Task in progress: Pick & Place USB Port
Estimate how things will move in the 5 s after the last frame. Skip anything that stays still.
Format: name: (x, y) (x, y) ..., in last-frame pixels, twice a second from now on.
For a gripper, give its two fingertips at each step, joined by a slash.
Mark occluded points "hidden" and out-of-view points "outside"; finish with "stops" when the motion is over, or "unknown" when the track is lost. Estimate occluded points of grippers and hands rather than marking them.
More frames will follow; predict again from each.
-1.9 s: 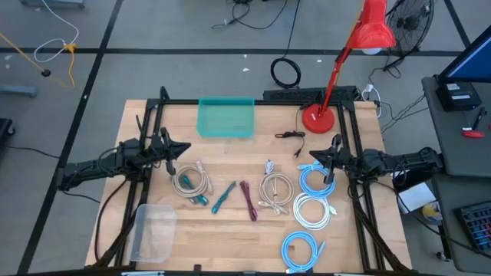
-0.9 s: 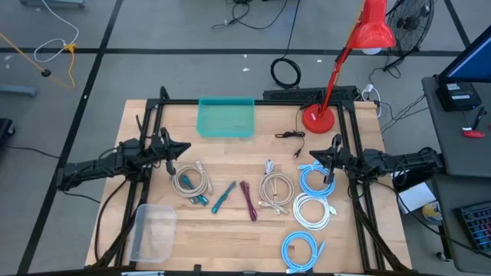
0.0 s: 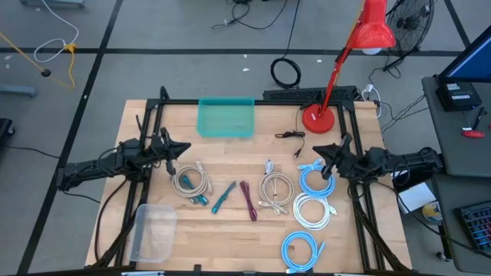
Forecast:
beige coiled cable: (191, 181) (191, 181) (191, 181) (191, 181) (191, 181) (191, 181) (191, 181) (191, 181) (193, 181) (197, 180) (209, 164)
teal USB cable: (196, 190) (196, 190) (196, 190) (196, 190) (196, 190) (196, 190) (196, 190) (196, 190) (198, 190) (201, 189) (208, 186)
grey-blue USB cable: (185, 190) (185, 190) (185, 190) (185, 190) (185, 190) (185, 190) (185, 190) (185, 190) (186, 190) (189, 188) (199, 184)
robot's left gripper: (192, 145)/(192, 145) (172, 130)/(172, 131) (190, 136)/(190, 137) (212, 164)/(212, 164) (212, 156)/(212, 156) (208, 158)/(208, 158) (192, 176)/(192, 177) (192, 197)/(191, 207) (195, 193)/(194, 203) (195, 196)/(195, 197) (208, 178)/(208, 179)
robot's right gripper: (311, 151)/(311, 151) (319, 164)/(319, 164) (327, 155)/(327, 155) (316, 135)/(319, 131) (289, 149)/(294, 139) (266, 167)/(269, 156) stops

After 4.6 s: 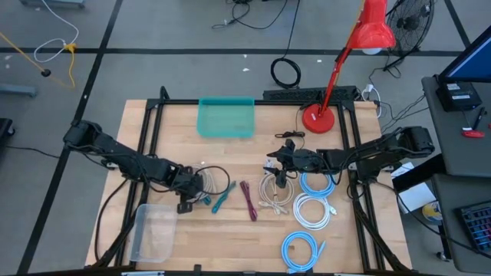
beige coiled cable: (197, 180) (212, 159) (215, 142) (219, 126) (221, 113) (218, 118) (216, 119) stops
grey-blue USB cable: (190, 188) (202, 182) stops
robot's left gripper: (195, 195)/(195, 196) (211, 171)/(211, 171) (212, 133)/(213, 134) (207, 123)/(207, 124) (208, 118)/(208, 118) (207, 126)/(207, 126) (206, 121)/(206, 124) (212, 123)/(212, 128) (226, 130)/(225, 136) (205, 186)/(202, 193) (196, 193)/(196, 200)

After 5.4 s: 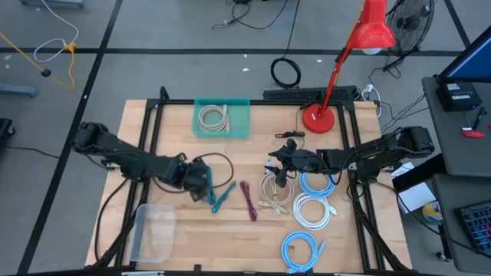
teal USB cable: (223, 197) (223, 197) (223, 197) (223, 197) (223, 197) (224, 193) (232, 182) (238, 175) (243, 174) (244, 170) (243, 165)
robot's left gripper: (197, 172)/(200, 177) (220, 181)/(220, 187) (219, 188)/(220, 194) (222, 193)/(223, 198) (222, 195)/(223, 201) (222, 192)/(222, 193) (237, 179)/(237, 179) (241, 174)/(241, 174) (248, 171)/(248, 171) (244, 180)/(243, 182) (214, 183)/(214, 186)
robot's right gripper: (264, 166)/(268, 155) (265, 167)/(269, 156) (265, 167)/(269, 156) (265, 167)/(269, 156) (265, 167)/(269, 156) (265, 167)/(269, 156) (252, 167)/(255, 155) (249, 174)/(250, 161) (249, 174)/(250, 162) (249, 168)/(249, 168) (234, 168)/(234, 168)

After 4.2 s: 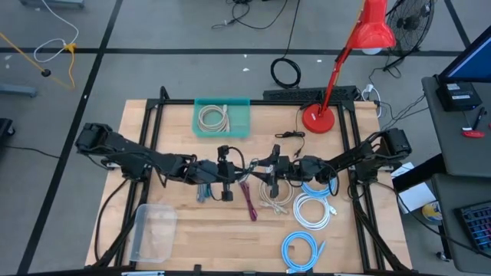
teal USB cable: (245, 173) (243, 168) (242, 163) (241, 159) (240, 159) (239, 164) (239, 165) (239, 166) (239, 166) (230, 155) (211, 165)
robot's left gripper: (248, 172)/(248, 172) (230, 181)/(230, 183) (206, 184)/(206, 187) (201, 164)/(201, 165) (208, 164)/(208, 165) (225, 162)/(224, 169) (237, 168)/(236, 174) (239, 166)/(238, 173) (239, 168)/(239, 168) (231, 155)/(231, 155) (210, 167)/(210, 167)
robot's right gripper: (249, 171)/(250, 164) (245, 168)/(245, 167) (233, 162)/(233, 162) (239, 162)/(239, 162) (234, 169)/(234, 169) (233, 176)/(233, 176) (234, 176)/(234, 176) (234, 176)/(234, 176) (233, 177)/(233, 177) (229, 184)/(229, 178) (238, 155)/(243, 146)

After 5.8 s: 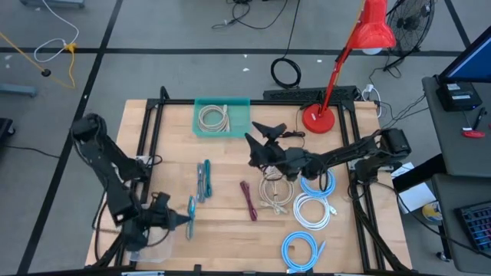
teal USB cable: (190, 217) (175, 221) (160, 225) (162, 228) (158, 227) (161, 228) (164, 230) (166, 233) stops
robot's left gripper: (190, 220)/(190, 220) (172, 233)/(172, 233) (159, 228)/(160, 228) (161, 229)/(161, 229) (157, 228)/(158, 229) (161, 232)/(162, 232) (161, 232)/(162, 233) (159, 231)/(165, 234) (167, 237)/(172, 242) (198, 188)/(202, 197) (205, 158)/(210, 166)
robot's right gripper: (245, 134)/(252, 123) (248, 135)/(255, 123) (246, 136)/(254, 125) (247, 137)/(254, 125) (247, 137)/(254, 125) (247, 137)/(254, 125) (247, 137)/(254, 125) (247, 137)/(254, 125) (247, 136)/(254, 125) (260, 126)/(270, 116) (271, 172)/(273, 156)

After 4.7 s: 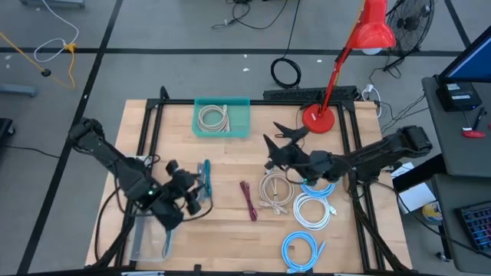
robot's left gripper: (203, 173)/(207, 181) (205, 151)/(210, 159) (206, 143)/(211, 150) (212, 163)/(213, 171) (198, 168)/(203, 174) (211, 172)/(215, 178) (241, 164)/(243, 170) (261, 159)/(262, 165) (259, 150)/(259, 158) (266, 156)/(266, 163) (265, 161)/(265, 162)
robot's right gripper: (264, 136)/(274, 125) (282, 192)/(277, 176) (284, 195)/(280, 180) (282, 187)/(281, 172) (279, 173)/(280, 159) (278, 165)/(280, 151) (278, 156)/(281, 143) (278, 157)/(281, 144) (283, 157)/(286, 145) stops

